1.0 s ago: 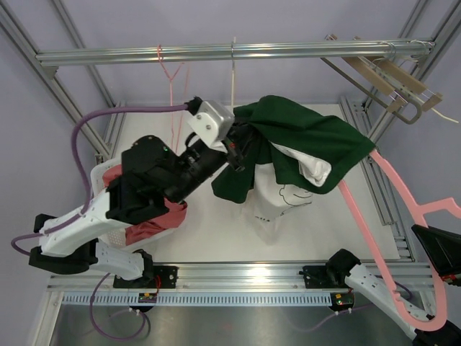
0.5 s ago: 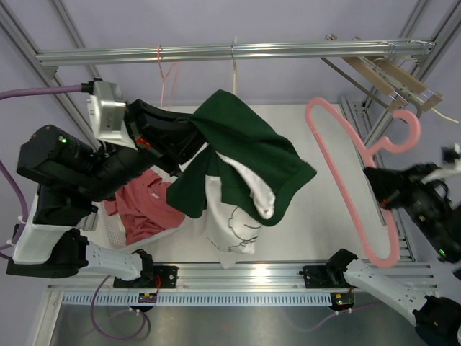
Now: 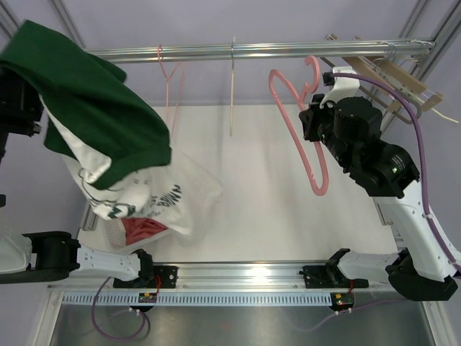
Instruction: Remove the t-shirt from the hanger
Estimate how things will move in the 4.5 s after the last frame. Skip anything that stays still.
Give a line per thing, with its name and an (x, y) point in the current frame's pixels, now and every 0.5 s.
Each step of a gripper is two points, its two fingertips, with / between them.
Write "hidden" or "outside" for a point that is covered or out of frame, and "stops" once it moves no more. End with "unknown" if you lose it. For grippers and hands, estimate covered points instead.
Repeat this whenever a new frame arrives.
green and white t-shirt: (112, 137) (108, 148) (122, 160) (130, 174) (130, 185) (131, 189) stops
thick pink plastic hanger: (301, 128) (289, 110) (283, 94) (279, 92) (276, 89) (279, 90) (282, 92) (286, 95) (292, 94) (292, 94)
thin pink wire hanger: (171, 101) (163, 97) (166, 101) (178, 100) (168, 101) (168, 102) (172, 102) (168, 102) (171, 102) (166, 102)
robot's left gripper: (42, 50)/(42, 50) (61, 82)/(61, 82) (92, 118)/(92, 118) (95, 140)/(95, 140) (94, 163)/(94, 163) (109, 176)/(121, 170) (101, 175)/(128, 160) (100, 175)/(127, 162) (116, 169)/(142, 169) (138, 181)/(162, 191)
robot's right gripper: (303, 114)/(304, 113) (290, 97)/(291, 97) (282, 79)/(282, 79) (278, 83)/(278, 83) (278, 84)/(278, 84) (281, 85)/(281, 84) (282, 85)/(282, 85) (285, 89)/(289, 90) (292, 113)/(317, 116) (344, 163)/(364, 164)

